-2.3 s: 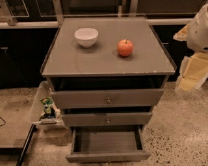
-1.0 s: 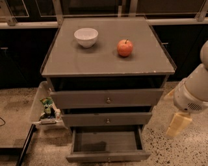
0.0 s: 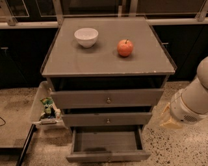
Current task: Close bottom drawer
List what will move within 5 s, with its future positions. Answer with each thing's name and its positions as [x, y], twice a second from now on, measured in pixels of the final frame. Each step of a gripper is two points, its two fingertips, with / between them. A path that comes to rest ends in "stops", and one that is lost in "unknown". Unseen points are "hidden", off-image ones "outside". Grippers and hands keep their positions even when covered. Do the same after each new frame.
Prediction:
robot gripper with yellow fingers: [162, 113]/[160, 125] [154, 127]/[153, 136] [145, 141]/[145, 148] [142, 147]/[142, 152] [138, 151]/[139, 154] [135, 150]/[136, 153] [134, 150]/[135, 153] [134, 151]/[135, 154] [132, 153]/[133, 155] [131, 154]/[131, 157] [130, 154]/[131, 157]

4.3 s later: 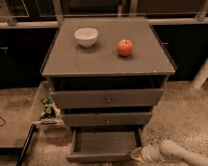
grey bottom drawer with metal knob: [108, 144] [108, 144] [108, 144] [108, 144] [108, 144] [108, 144] [108, 143] [108, 141] [108, 140] [108, 139] [107, 138]
robot gripper with yellow fingers: [131, 154]/[131, 157] [130, 154]/[131, 157] [130, 155]/[131, 158] [130, 155]/[131, 158] [130, 155]/[131, 158] [130, 155]/[131, 158] [130, 154]/[132, 162] [131, 153]/[132, 165] [131, 151]/[132, 165] [131, 150]/[132, 163] [130, 150]/[131, 158]

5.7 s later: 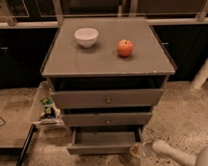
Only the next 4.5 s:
grey bottom drawer with metal knob: [107, 137] [107, 137] [107, 137] [107, 135] [107, 130] [106, 128] [107, 127] [107, 126] stops
robot gripper with yellow fingers: [130, 149]/[130, 152] [129, 149]/[130, 152] [129, 149]/[130, 152] [130, 146]/[132, 162] [130, 139]/[132, 162] [126, 139]/[127, 149] [126, 139]/[126, 142] [126, 136]/[126, 143] [126, 135]/[129, 149] [126, 134]/[131, 155]

